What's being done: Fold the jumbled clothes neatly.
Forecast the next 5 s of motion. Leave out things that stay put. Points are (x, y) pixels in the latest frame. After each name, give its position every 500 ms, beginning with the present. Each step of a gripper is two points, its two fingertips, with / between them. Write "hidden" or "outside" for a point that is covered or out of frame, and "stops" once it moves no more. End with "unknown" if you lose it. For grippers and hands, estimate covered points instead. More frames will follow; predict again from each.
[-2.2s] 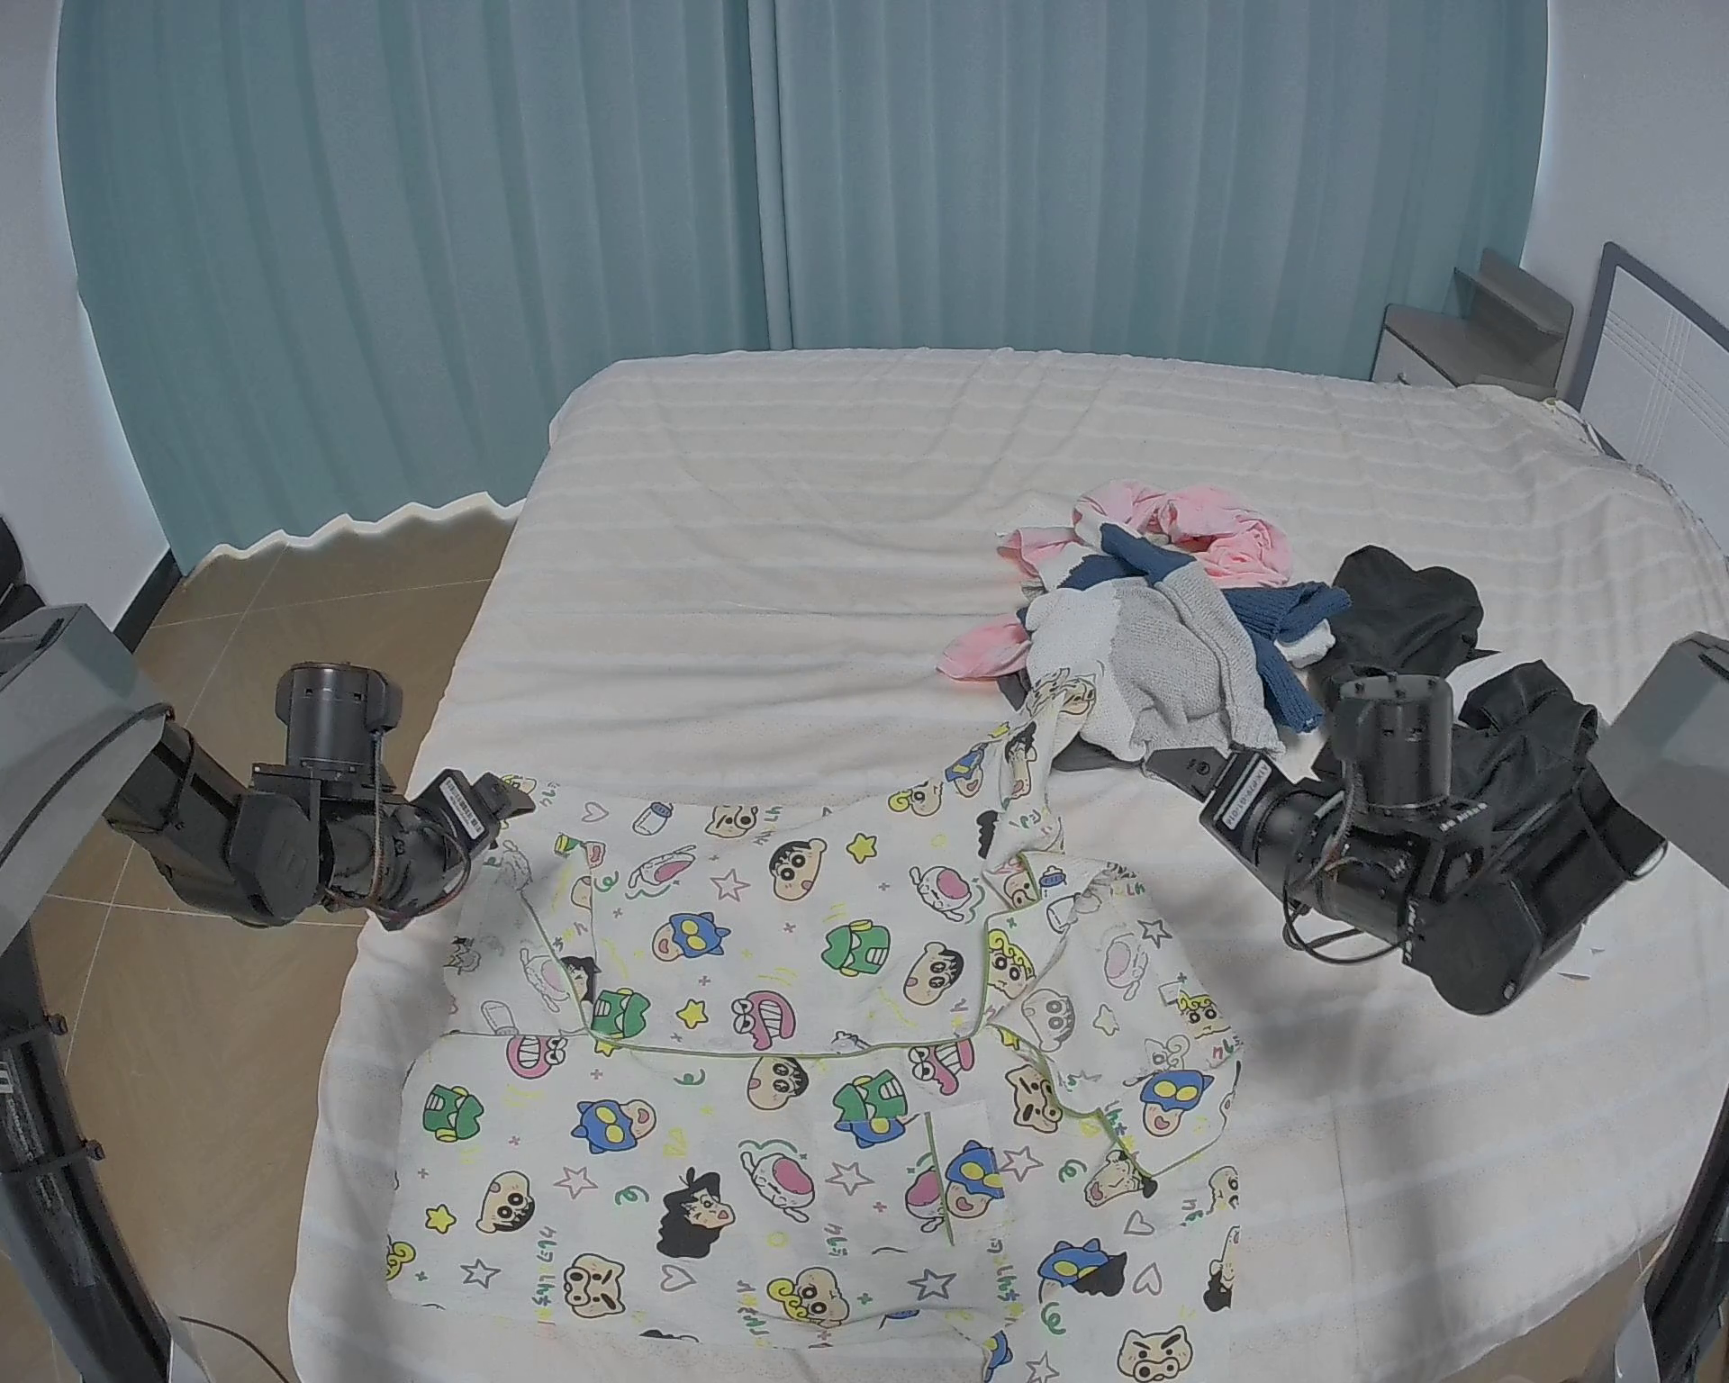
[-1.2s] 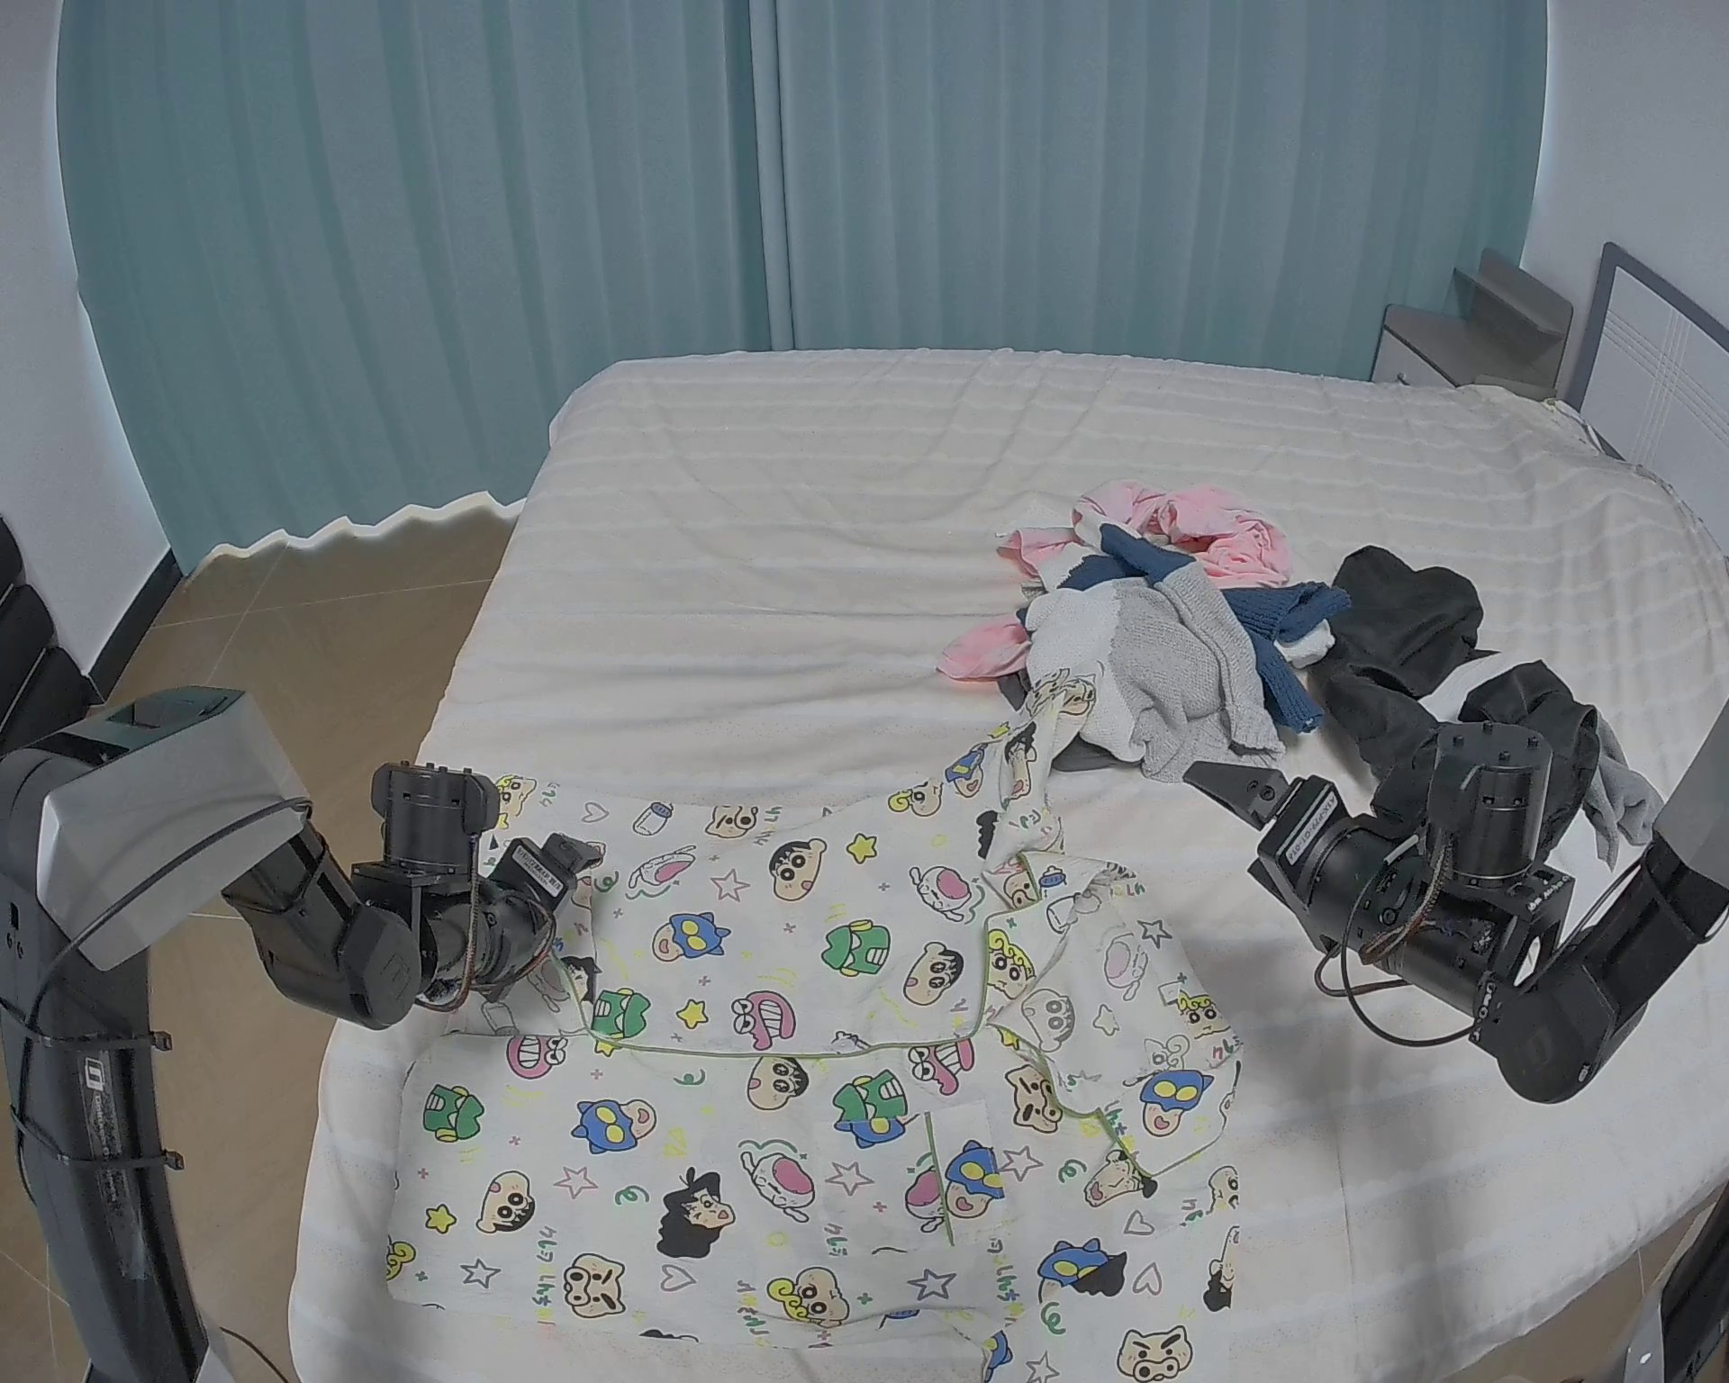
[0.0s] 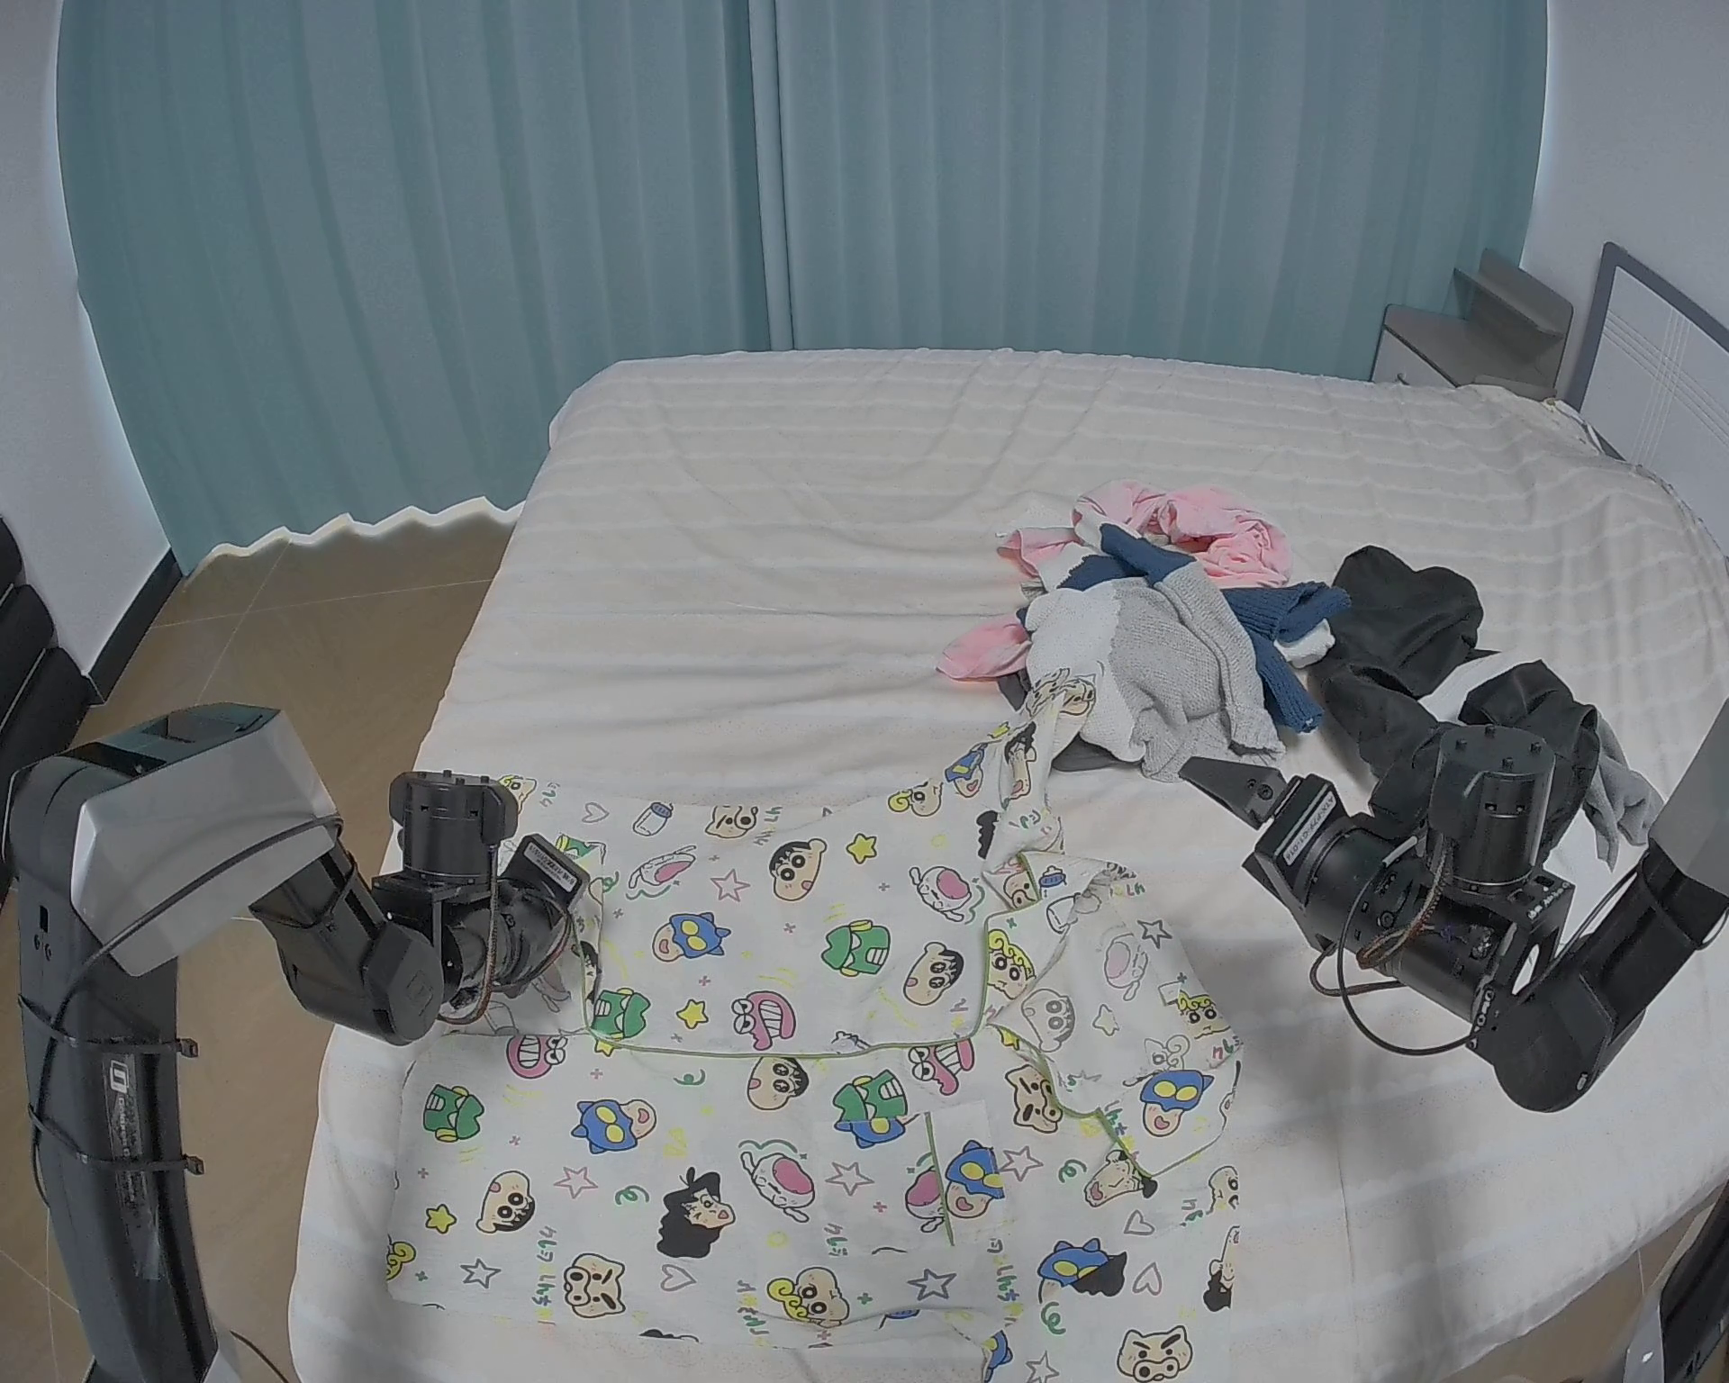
robot's left gripper: (565, 895)/(569, 887) (521, 887)/(525, 883) (462, 938)/(466, 935) (446, 996)/(451, 992) (408, 1040)/(468, 985) (390, 992)/(458, 906) (398, 957)/(455, 861) (408, 988)/(463, 891) (410, 1003)/(466, 906) stops
robot's right gripper: (1190, 755)/(1248, 847) (1194, 757)/(1252, 849) (1196, 757)/(1254, 849) (1196, 765)/(1253, 856) (1188, 790)/(1250, 877) (1175, 824)/(1250, 891) (1174, 953)/(1262, 997) (1144, 959)/(1230, 997) (1137, 949)/(1221, 987) (1171, 974)/(1178, 977) (1208, 974)/(1211, 976)

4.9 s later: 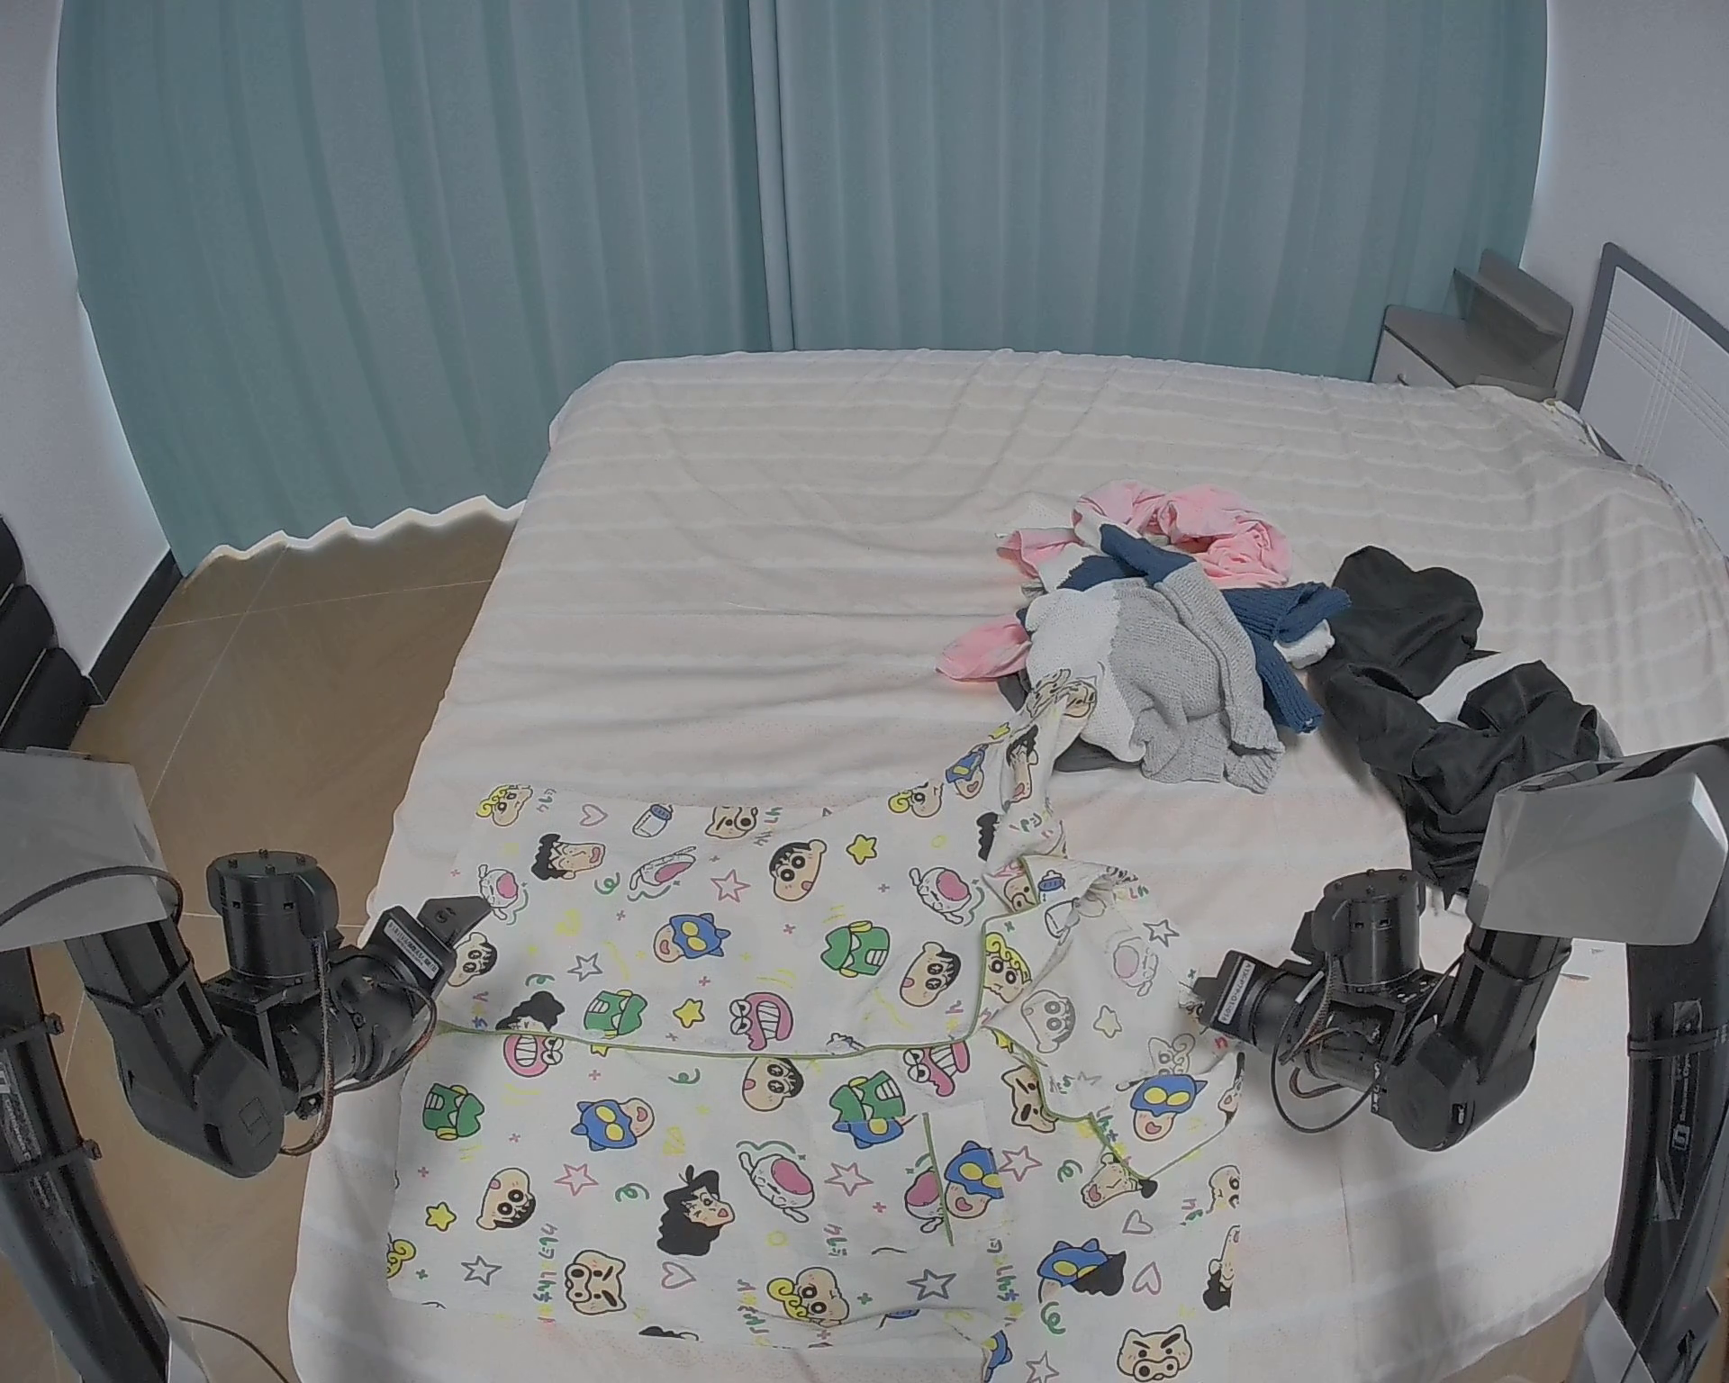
white cartoon-print pajama shirt: (838, 1070) (852, 1071) (867, 1072) (886, 1073) (909, 1076) (918, 1078) (917, 1062) (911, 1009) (904, 937) (902, 921) (902, 921)
robot's left gripper: (421, 1000)/(476, 906) (424, 1003)/(478, 911) (423, 1006)/(477, 913) (423, 1005)/(477, 913) (419, 1008)/(474, 916) (419, 996)/(473, 903) (414, 985)/(466, 891) (414, 985)/(466, 891) (434, 1034)/(506, 958) (466, 1105)/(549, 1044) (469, 1113)/(552, 1054)
robot's right gripper: (1197, 972)/(1201, 973) (1264, 975)/(1267, 976) (1311, 992)/(1315, 993) (1339, 996)/(1342, 997) (1372, 1009)/(1375, 1009) (1317, 991)/(1409, 1004) (1277, 939)/(1371, 965) (1194, 952)/(1292, 987) (1163, 1129)/(1268, 1145) (1126, 1176)/(1232, 1182) (1126, 1223)/(1232, 1221)

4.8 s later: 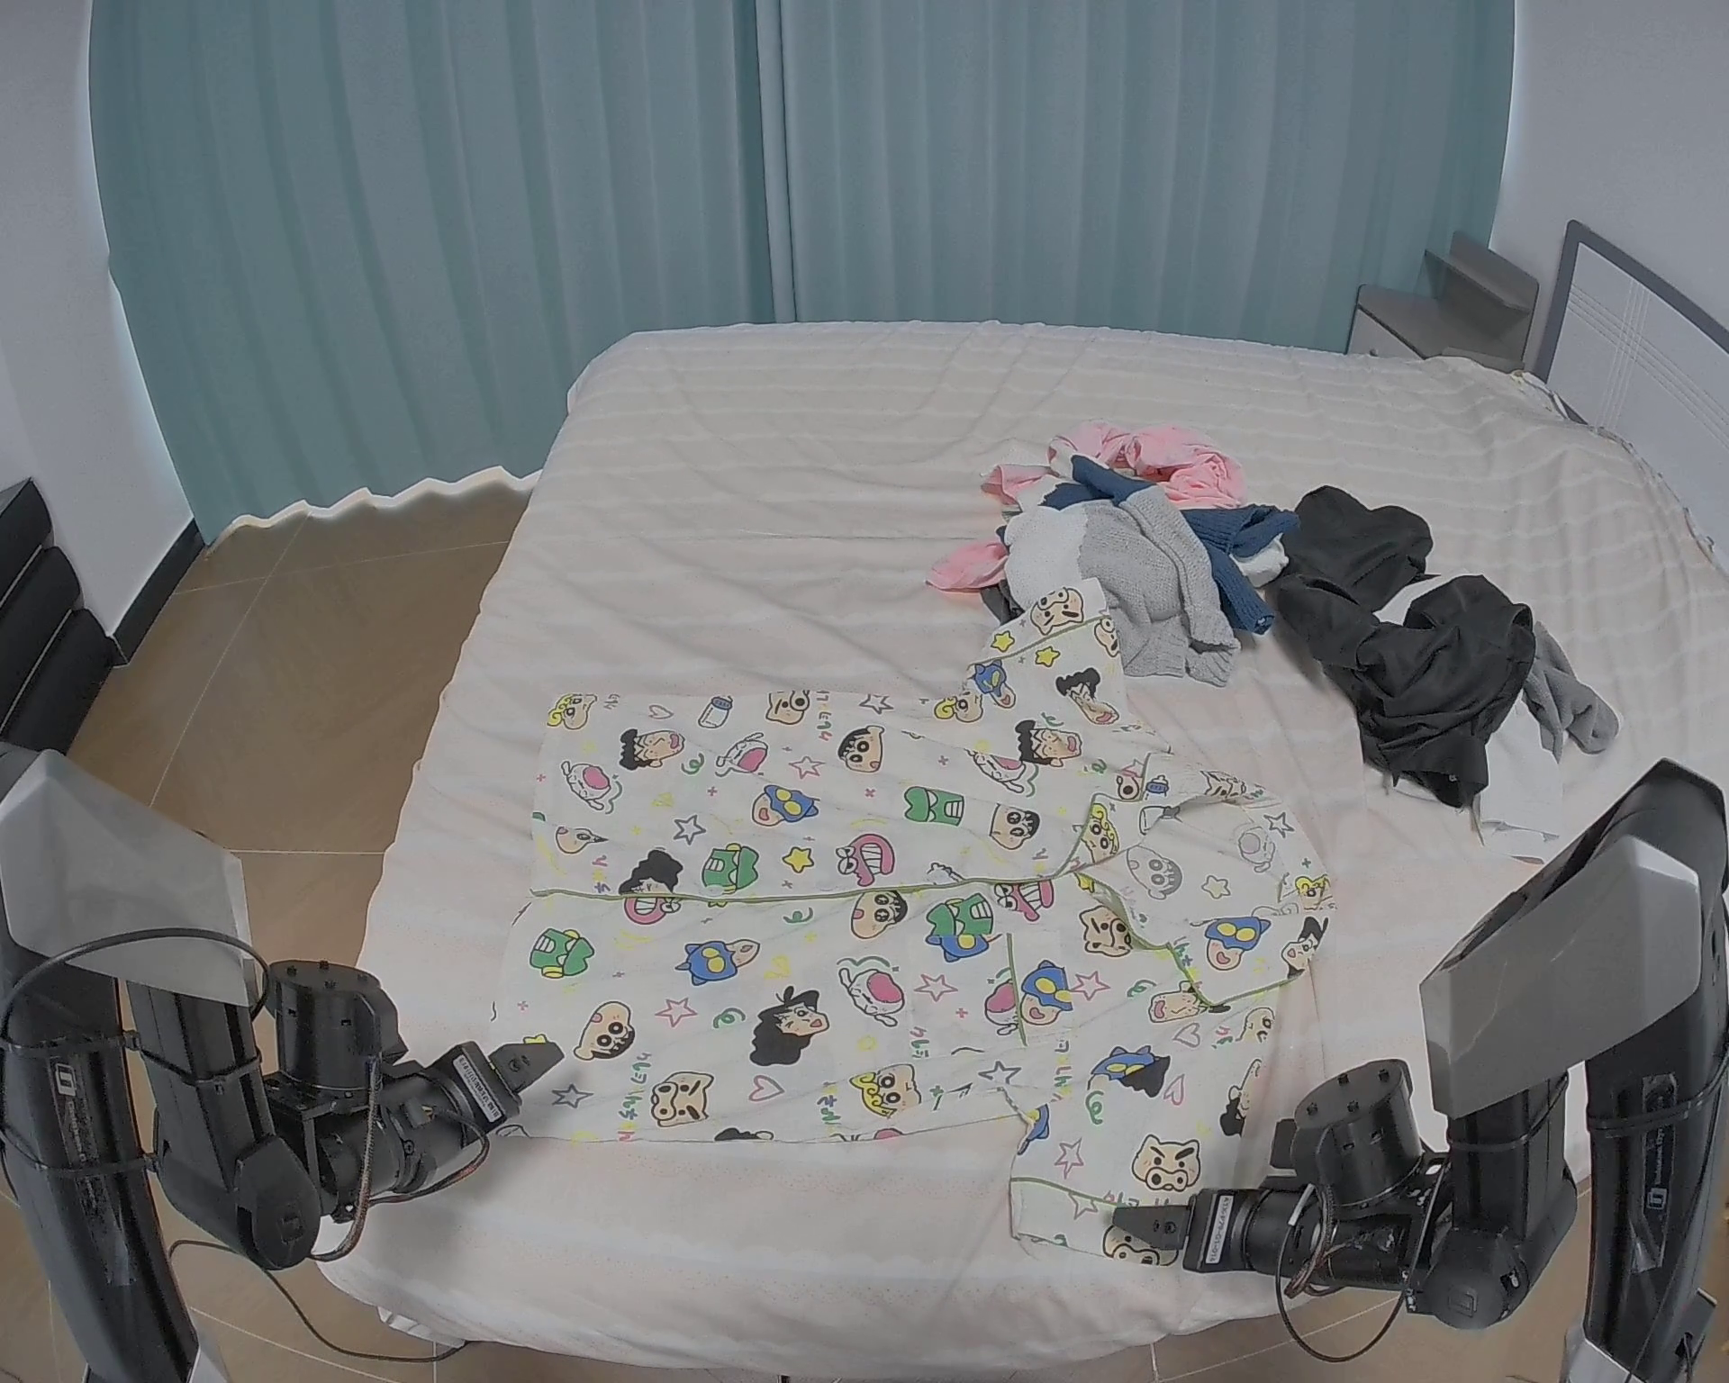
white cartoon-print pajama shirt: (902, 921) (902, 921) (903, 921) (905, 918) (904, 916) (903, 913) (902, 911) (901, 912) (900, 913) (891, 929) (883, 964)
robot's left gripper: (468, 1111)/(552, 1051) (470, 1116)/(554, 1056) (469, 1113)/(553, 1053) (469, 1115)/(553, 1056) (460, 1118)/(548, 1064) (457, 1108)/(543, 1045) (479, 1111)/(564, 1046) (515, 1072)/(519, 1069) (510, 1092)/(515, 1089) (490, 1128)/(495, 1126) (480, 1179)/(485, 1177)
robot's right gripper: (1120, 1200)/(1225, 1202) (1119, 1229)/(1225, 1226) (1118, 1238)/(1192, 1235) (1169, 1234)/(1175, 1234) (1197, 1167)/(1202, 1167) (1203, 1117)/(1209, 1117) (1206, 1101)/(1212, 1102) (1206, 1101)/(1212, 1101) (1216, 1122)/(1221, 1122) (1260, 1174)/(1266, 1174) (1261, 1251)/(1268, 1250)

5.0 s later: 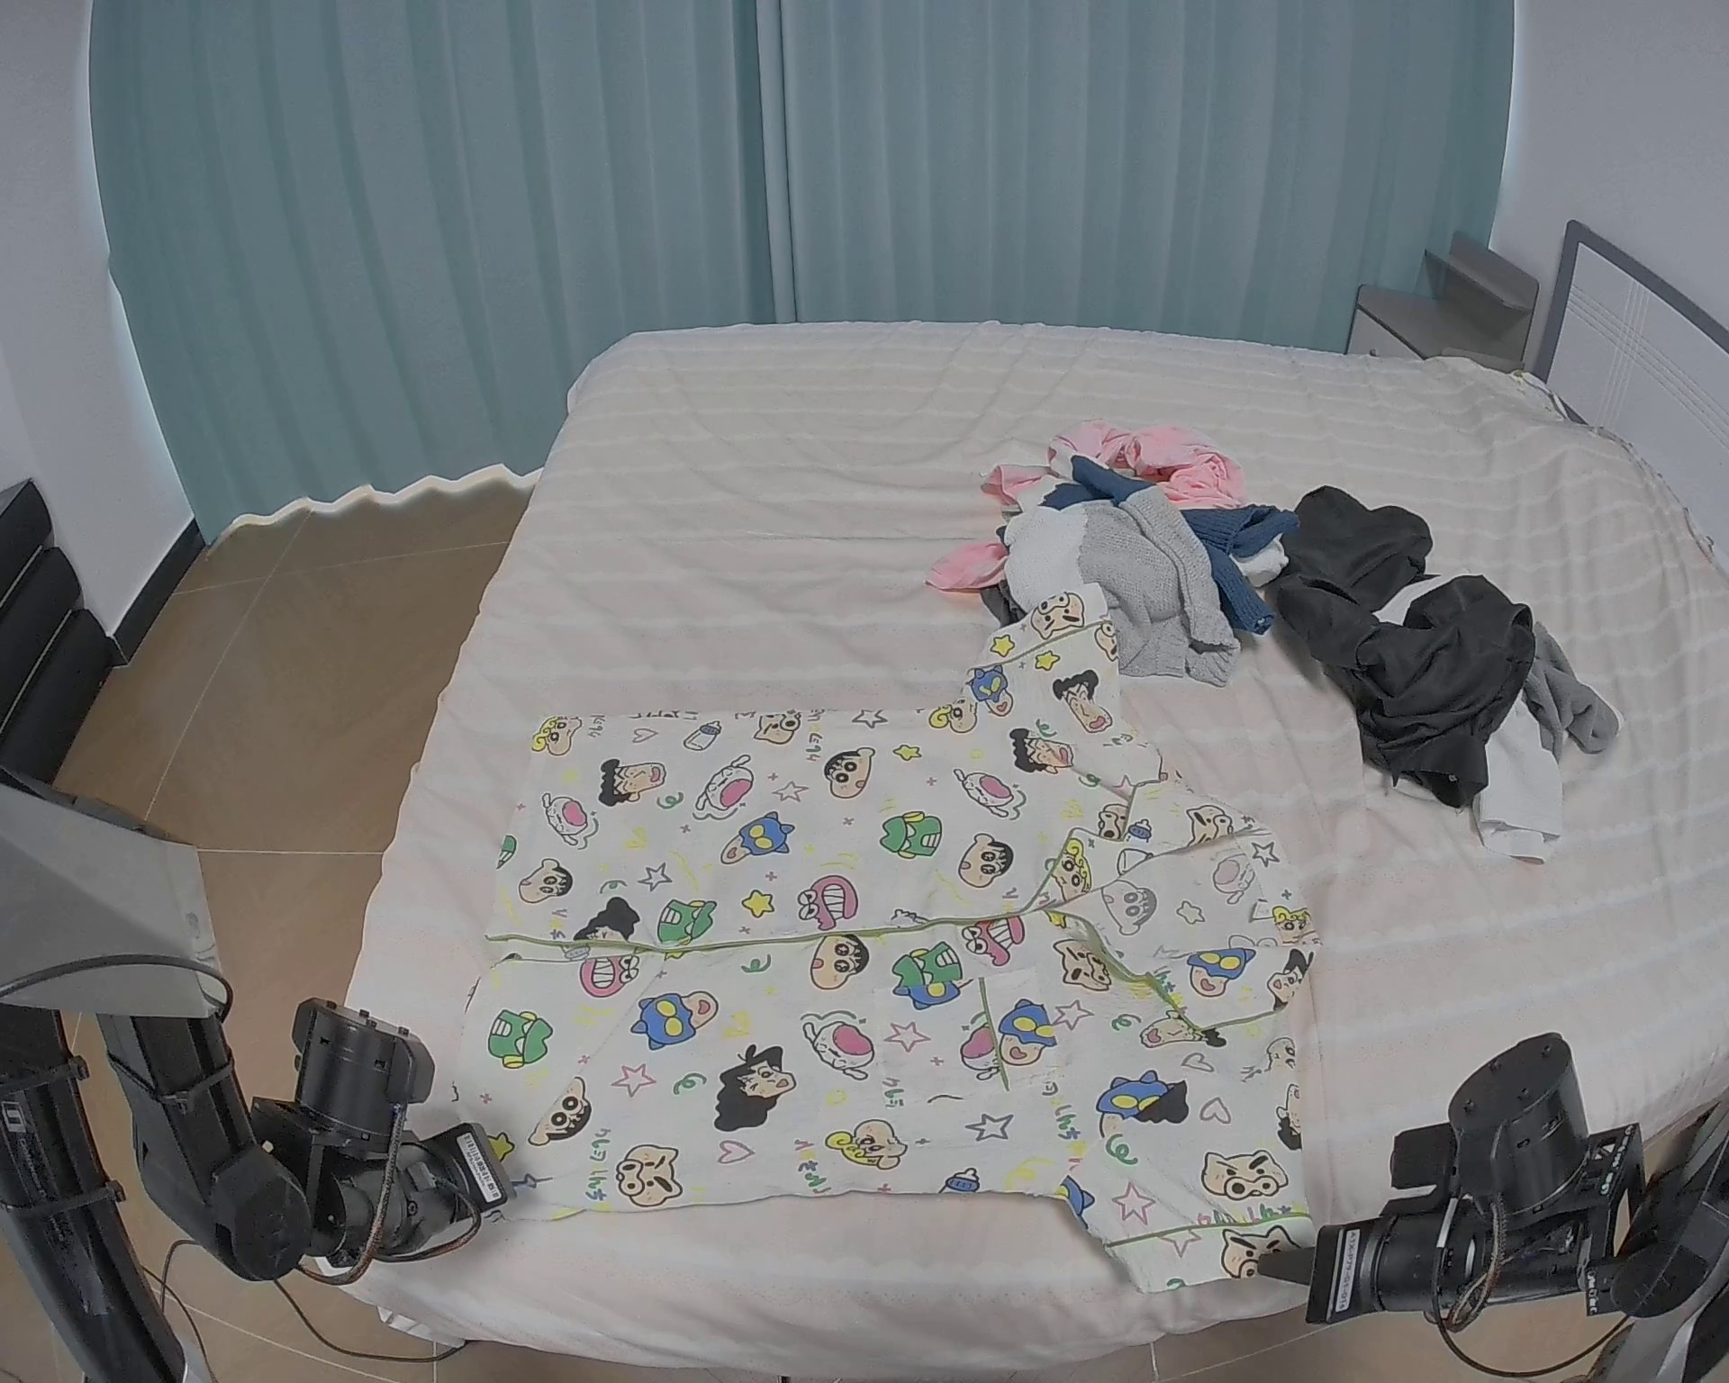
white cartoon-print pajama shirt: (883, 964) (880, 997) (881, 987) (886, 949) (889, 920) (889, 909) stops
robot's left gripper: (480, 1179)/(485, 1177) (477, 1235)/(482, 1234) (482, 1211)/(488, 1210) (494, 1040)/(499, 1038) (511, 940)/(516, 938) (519, 918)/(524, 915) (510, 902)/(514, 898) (508, 909)/(512, 906) (498, 922)/(526, 898) (457, 933)/(539, 860) (480, 995)/(534, 886)
robot's right gripper: (1261, 1251)/(1268, 1250) (1280, 1294)/(1287, 1292) (1284, 1290)/(1290, 1289) (1276, 1100)/(1282, 1101) (1227, 990)/(1233, 992) (1193, 926)/(1198, 928) (1206, 911)/(1211, 914) (1207, 914)/(1212, 917) (1211, 917)/(1216, 920) (1173, 885)/(1260, 936) (1138, 921)/(1219, 995)

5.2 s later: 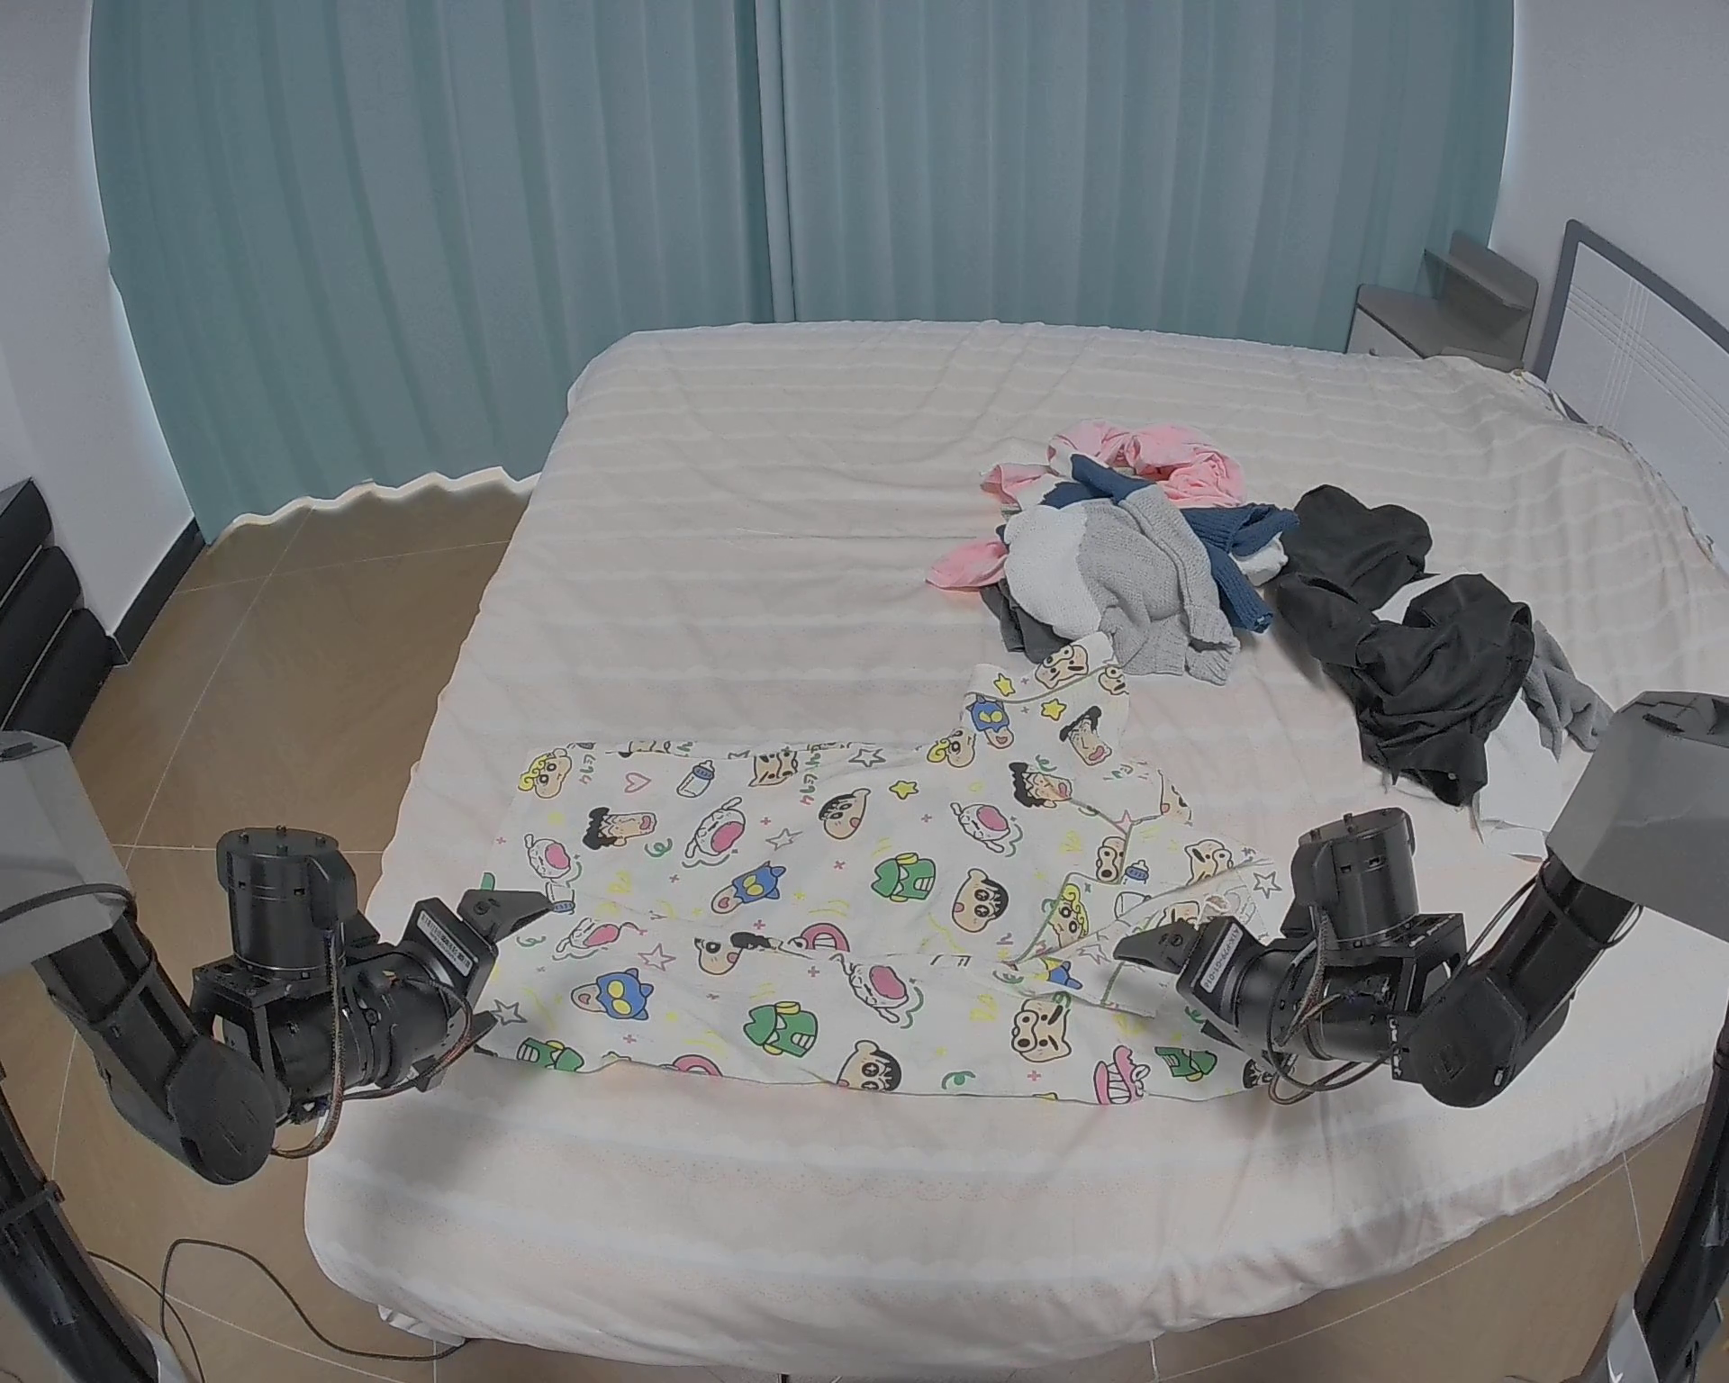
robot's left gripper: (487, 1014)/(538, 905) (489, 1038)/(534, 936) (492, 1053)/(539, 952) stops
robot's right gripper: (1120, 937)/(1203, 1011) (1090, 935)/(1169, 1014) (1110, 956)/(1140, 987) (1111, 978)/(1114, 982) (1104, 1011)/(1108, 1014) (1084, 1049)/(1090, 1053) (1055, 1004)/(1159, 1061) (1070, 941)/(1169, 1007) (1152, 914)/(1241, 990) (1299, 841)/(1392, 904) (1240, 826)/(1325, 914)

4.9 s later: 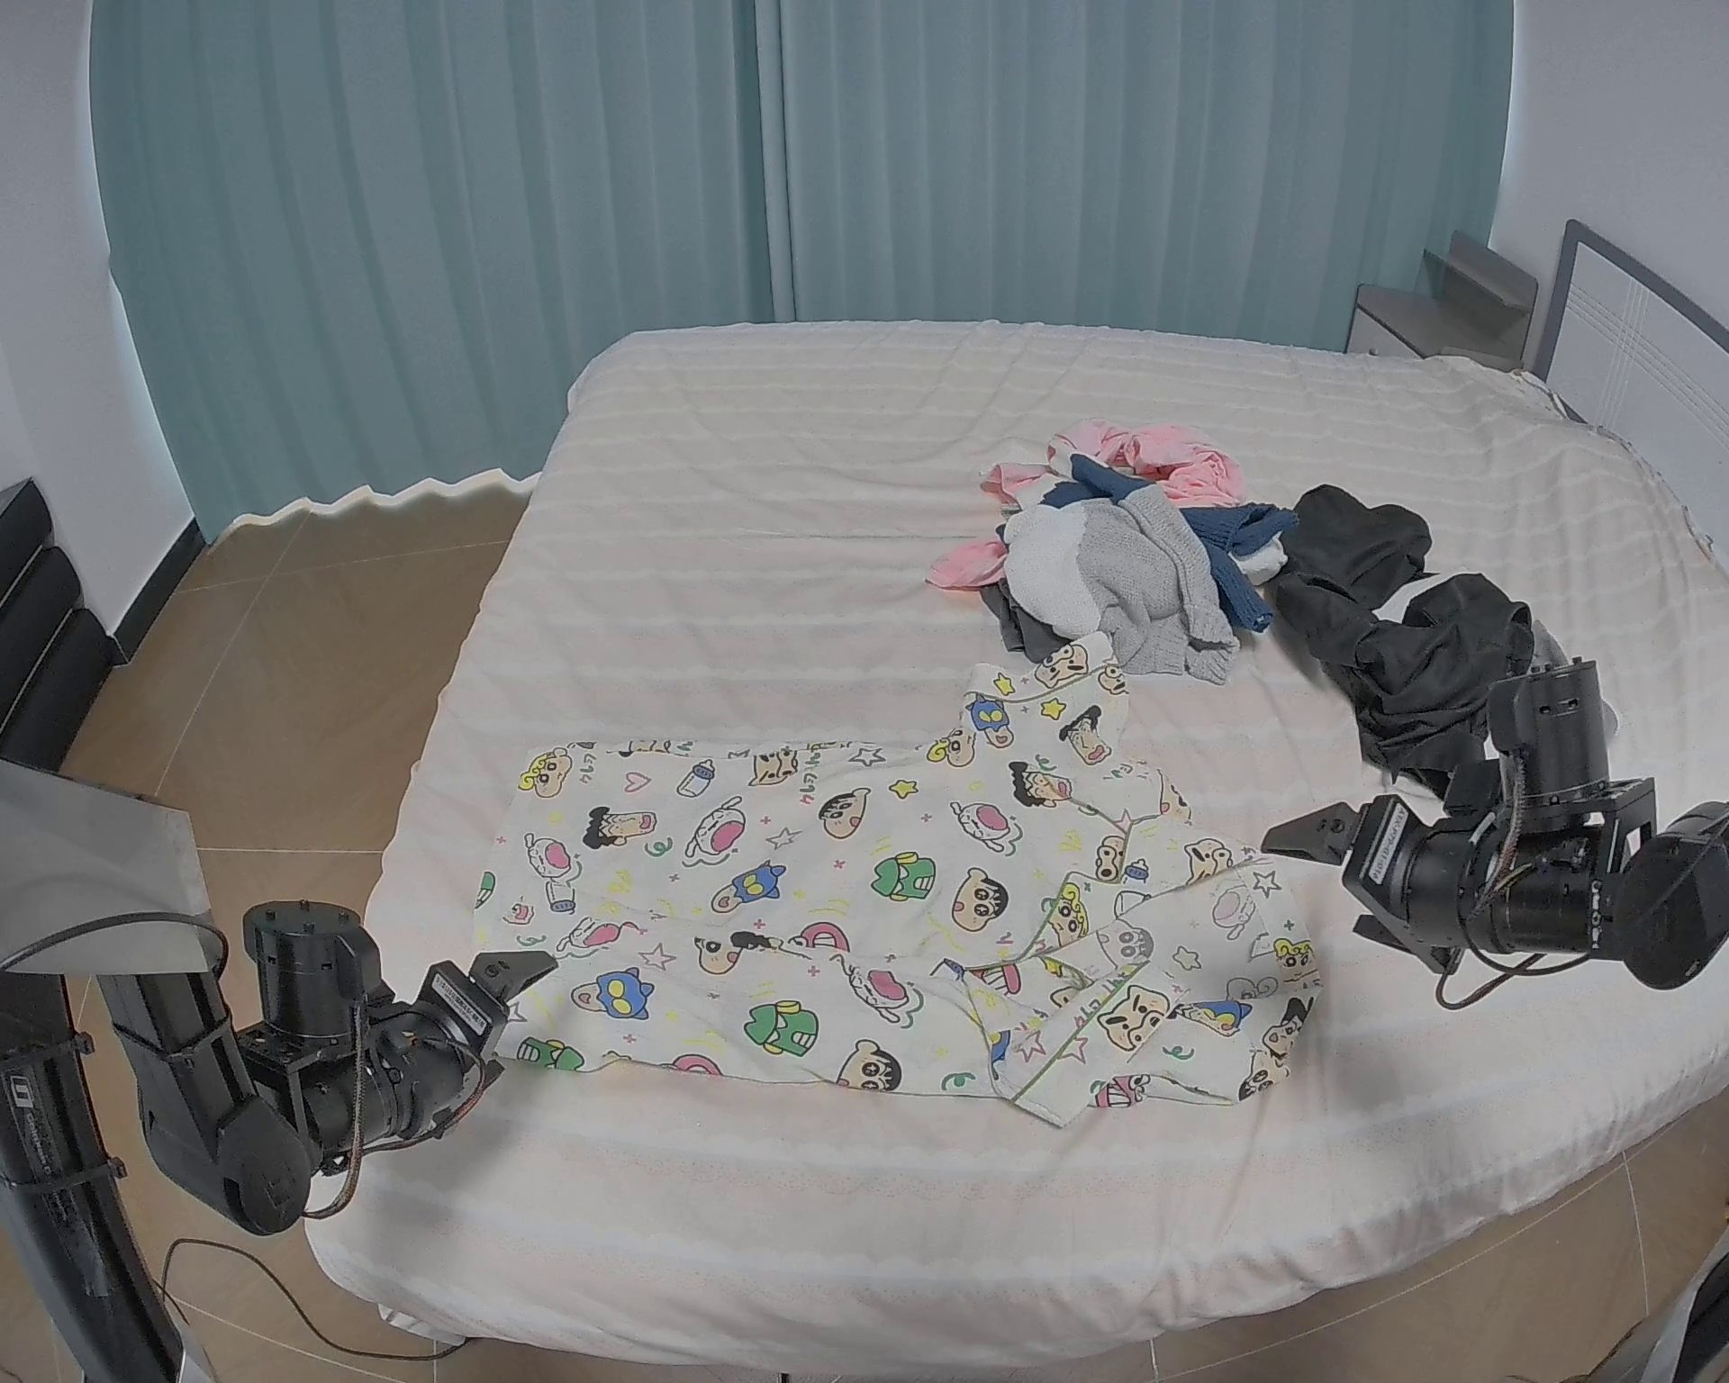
robot's right gripper: (1266, 829)/(1354, 910) (1157, 864)/(1232, 953) (1125, 906)/(1197, 996) (1113, 923)/(1183, 1006) (1145, 966)/(1149, 970) (1177, 943)/(1180, 947) (1218, 1030)/(1222, 1033) (1206, 1070)/(1214, 1076) (1169, 1030)/(1264, 1096) (1114, 982)/(1241, 986) (1016, 1039)/(1145, 974)

